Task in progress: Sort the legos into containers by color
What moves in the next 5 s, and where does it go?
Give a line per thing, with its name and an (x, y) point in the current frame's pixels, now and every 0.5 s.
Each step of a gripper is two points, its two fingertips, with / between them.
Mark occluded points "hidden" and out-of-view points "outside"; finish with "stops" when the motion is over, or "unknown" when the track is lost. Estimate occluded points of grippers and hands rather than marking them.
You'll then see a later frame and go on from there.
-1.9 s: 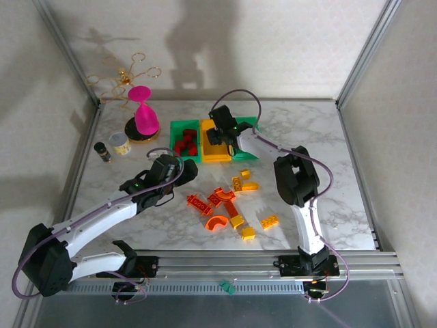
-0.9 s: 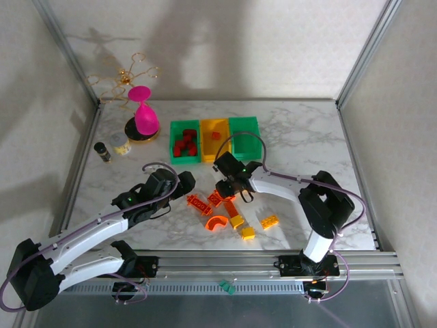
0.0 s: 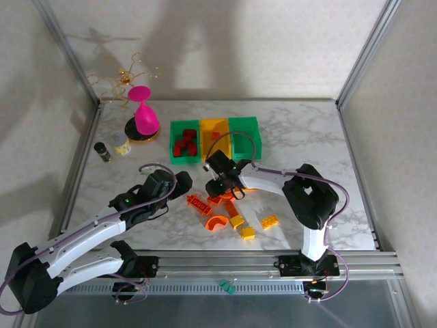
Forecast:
orange curved lego piece: (224, 195) (223, 194) (221, 183) (218, 149) (215, 144) stops
orange lego brick: (214, 200) (214, 201) (214, 201) (214, 201) (214, 201) (214, 201) (214, 201) (213, 200) (212, 199) (212, 184) (211, 165)
robot's left gripper: (165, 188)/(186, 177) (165, 188)/(186, 177) (165, 188)/(186, 177) (171, 180)/(192, 169) (172, 175)/(192, 164) (170, 173)/(191, 162) (162, 184)/(183, 173) (161, 189)/(181, 177) (160, 189)/(181, 178) (161, 189)/(181, 177) (169, 178)/(189, 167)
robot's right gripper: (212, 191)/(221, 185) (214, 191)/(221, 187) (212, 183)/(218, 180) (209, 138)/(215, 136) (206, 132)/(214, 130) (208, 134)/(219, 131) (212, 186)/(224, 178) (214, 205)/(226, 195) (213, 204)/(222, 196) (214, 198)/(219, 194) (210, 151)/(217, 149)

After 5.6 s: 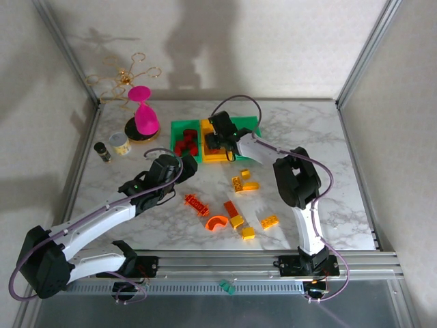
flat orange lego brick: (231, 209) (231, 209) (231, 209) (231, 209) (230, 207) (222, 173) (218, 148) (221, 144) stops
robot's left gripper: (170, 171)/(190, 160) (172, 176)/(192, 165) (172, 188)/(192, 177) (172, 189)/(191, 178) (171, 189)/(191, 178) (170, 178)/(190, 167) (166, 171)/(186, 159) (166, 169)/(186, 158) (158, 177)/(178, 165) (151, 191)/(169, 178) (149, 194)/(167, 179)
robot's right gripper: (211, 140)/(221, 138) (223, 168)/(236, 164) (222, 203)/(236, 197) (225, 208)/(235, 203) (225, 202)/(231, 200) (215, 163)/(222, 160) (213, 135)/(220, 133) (214, 133)/(224, 131) (206, 164)/(218, 159) (195, 205)/(209, 194) (192, 207)/(202, 197)

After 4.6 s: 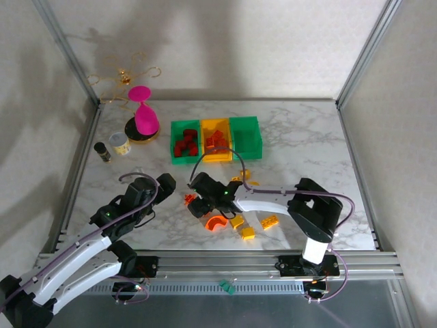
long orange lego chassis: (197, 205) (197, 205) (198, 204) (207, 174) (217, 145) (218, 139) stops
orange lego arch: (216, 222) (216, 222) (216, 222) (216, 222) (216, 222) (216, 222) (216, 222) (216, 222) (216, 222) (215, 222) (214, 211)
robot's left gripper: (150, 192)/(169, 178) (148, 193)/(167, 179) (149, 194)/(168, 180) (154, 184)/(174, 171) (166, 174)/(186, 162) (169, 171)/(189, 159) (162, 182)/(181, 171) (156, 191)/(174, 178) (155, 193)/(174, 180) stops
robot's right gripper: (194, 207)/(208, 196) (191, 207)/(201, 197) (194, 205)/(200, 200) (203, 160)/(210, 157) (212, 130)/(220, 129) (212, 133)/(224, 130) (212, 178)/(225, 170) (215, 216)/(227, 203) (217, 228)/(227, 212) (217, 227)/(226, 214) (217, 221)/(222, 214)

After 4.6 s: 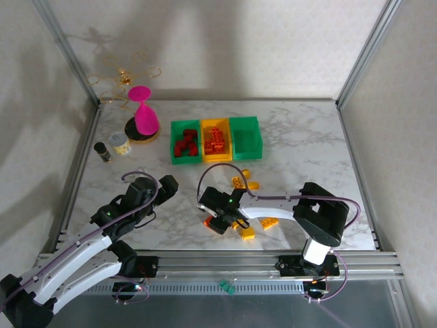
orange lego arch: (215, 221) (214, 208) (215, 171) (217, 136) stops
robot's left gripper: (153, 193)/(172, 180) (152, 193)/(171, 180) (160, 182)/(179, 170) (167, 172)/(187, 160) (170, 172)/(190, 161) (178, 178)/(197, 168) (182, 180)/(202, 171) (184, 181)/(204, 172) (184, 179)/(204, 170) (186, 168)/(207, 159) (182, 164)/(202, 154)
robot's right gripper: (217, 226)/(224, 215) (217, 217)/(222, 211) (215, 162)/(222, 159) (213, 132)/(223, 130) (220, 136)/(234, 133) (236, 163)/(254, 161) (239, 173)/(255, 172) (239, 170)/(250, 169) (242, 167)/(249, 167) (242, 139)/(249, 139) (238, 128)/(248, 128)

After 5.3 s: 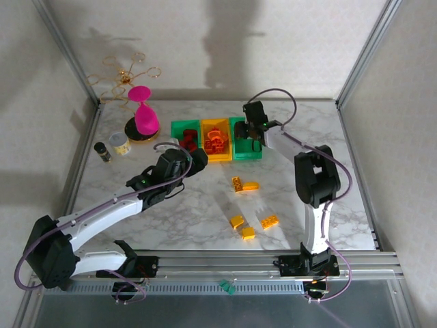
yellow rectangular lego brick: (237, 184) (237, 184) (237, 184) (237, 184) (239, 176) (242, 155) (247, 138) stops
robot's left gripper: (181, 163)/(201, 153) (181, 173)/(201, 163) (180, 183)/(199, 173) (179, 185)/(198, 174) (180, 184)/(199, 173) (186, 175)/(206, 165) (190, 168)/(211, 159) (191, 168)/(212, 160) (190, 175)/(211, 168) (189, 181)/(209, 174) (189, 181)/(210, 175)
robot's right gripper: (239, 130)/(250, 130) (236, 155)/(250, 153) (228, 180)/(241, 175) (229, 182)/(239, 179) (231, 179)/(238, 177) (242, 144)/(248, 143) (240, 127)/(249, 127) (245, 133)/(257, 133) (246, 164)/(262, 165) (241, 189)/(260, 193) (238, 179)/(256, 183)

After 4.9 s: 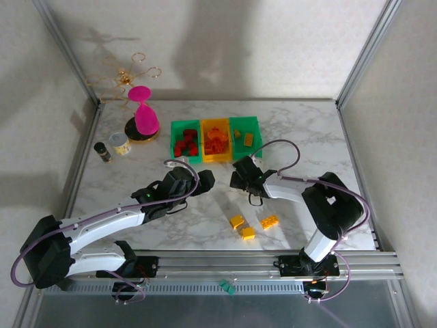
robot's left gripper: (189, 181)/(210, 175) (188, 181)/(210, 174) (188, 181)/(210, 174) (194, 173)/(215, 166) (197, 168)/(218, 161) (198, 167)/(219, 160) (201, 171)/(222, 165) (204, 186)/(226, 186) (202, 190)/(224, 191) stops
robot's right gripper: (237, 180)/(256, 184) (243, 179)/(253, 181) (246, 175)/(251, 175) (246, 137)/(251, 138) (240, 130)/(247, 130) (244, 133)/(256, 134) (257, 175)/(275, 180) (258, 216)/(278, 224) (257, 217)/(275, 225) (261, 218)/(270, 221) (256, 203)/(263, 206)

